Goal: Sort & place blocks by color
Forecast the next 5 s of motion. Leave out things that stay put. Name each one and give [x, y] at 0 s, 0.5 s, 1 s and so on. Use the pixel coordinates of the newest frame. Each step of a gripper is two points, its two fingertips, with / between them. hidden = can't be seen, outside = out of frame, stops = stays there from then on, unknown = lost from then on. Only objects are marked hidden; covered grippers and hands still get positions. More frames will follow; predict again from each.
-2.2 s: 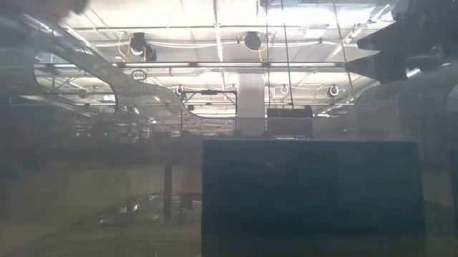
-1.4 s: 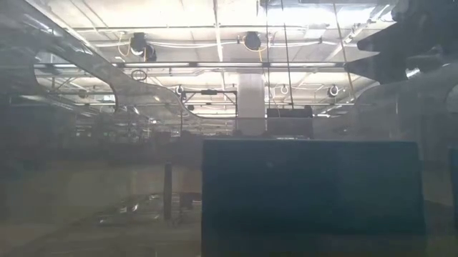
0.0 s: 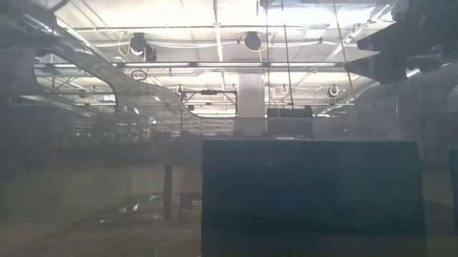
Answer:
robot's left gripper: outside [4, 124]/outside [1, 158]/outside [7, 159]/outside outside/[11, 171] [15, 167]/[37, 168] [15, 167]/[25, 168] [27, 165]/[35, 166] [143, 138]/[149, 134] [201, 91]/[205, 86] [194, 99]/[198, 95]

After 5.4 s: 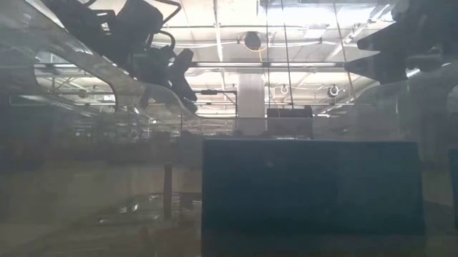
plain wooden block: hidden hidden hidden hidden hidden hidden hidden hidden hidden [129, 136] [174, 77]
robot's left gripper: [191, 103]/[197, 98] [195, 119]/[201, 115] [180, 112]/[189, 105] [100, 131]/[110, 129] [92, 139]/[102, 143] [89, 150]/[98, 157] [82, 159]/[91, 165] [83, 166]/[93, 168] [94, 159]/[101, 159] [138, 128]/[144, 124] [185, 75]/[187, 66]

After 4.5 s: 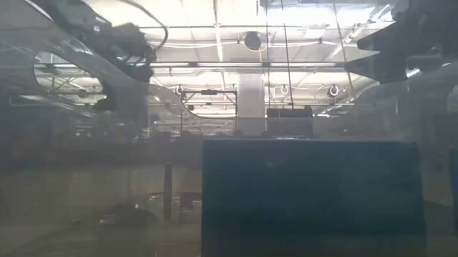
plain wooden block: [129, 136] [174, 77] [207, 46] [233, 44] [241, 40] [246, 32] [245, 50] [243, 52] [243, 52] [243, 50] [245, 44]
robot's left gripper: [138, 128]/[144, 124] [185, 75]/[187, 66] [209, 44]/[209, 33] [239, 43]/[242, 32] [242, 33]/[244, 21] [246, 22]/[249, 9] [242, 46]/[248, 35] [240, 48]/[246, 37] [240, 51]/[246, 42] [240, 45]/[247, 35] [241, 39]/[247, 29]
robot's right gripper: [354, 58]/[344, 76] [354, 58]/[344, 76] [348, 42]/[339, 64] [354, 25]/[342, 53] [327, 13]/[321, 40] [291, 14]/[290, 39] [273, 27]/[276, 48] [265, 46]/[270, 65] [243, 51]/[251, 65] [245, 51]/[253, 62] [244, 49]/[252, 60]

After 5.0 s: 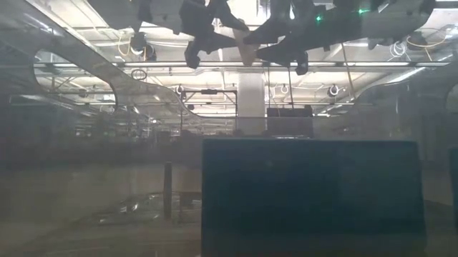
plain wooden block: [245, 44] [251, 46] [256, 48] [270, 55] [305, 77] [338, 106] [341, 128] [339, 127] hidden hidden hidden
robot's left gripper: [241, 39]/[247, 29] [259, 41]/[265, 30] [256, 45]/[264, 33] [253, 43]/[263, 30] [243, 54]/[256, 41] [230, 44]/[241, 32] [183, 20]/[190, 4] outside outside outside [113, 10]/outside
robot's right gripper: [244, 49]/[252, 60] [249, 58]/[256, 65] [253, 67]/[255, 68] [255, 70]/[257, 71] [305, 92]/[306, 92] [349, 120]/[351, 119] [358, 148]/[360, 147] [351, 137]/[353, 136] [350, 137]/[355, 135] [328, 121]/[334, 123] [320, 81]/[323, 88]

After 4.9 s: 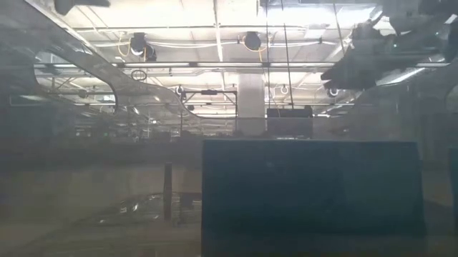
robot's left gripper: [113, 2]/outside [121, 41]/[125, 25] [138, 62]/[140, 45] [133, 79]/[133, 63] stops
robot's right gripper: [320, 83]/[324, 90] [319, 73]/[320, 81] [325, 79]/[325, 89] [325, 86]/[326, 95] [327, 97]/[328, 106] stops

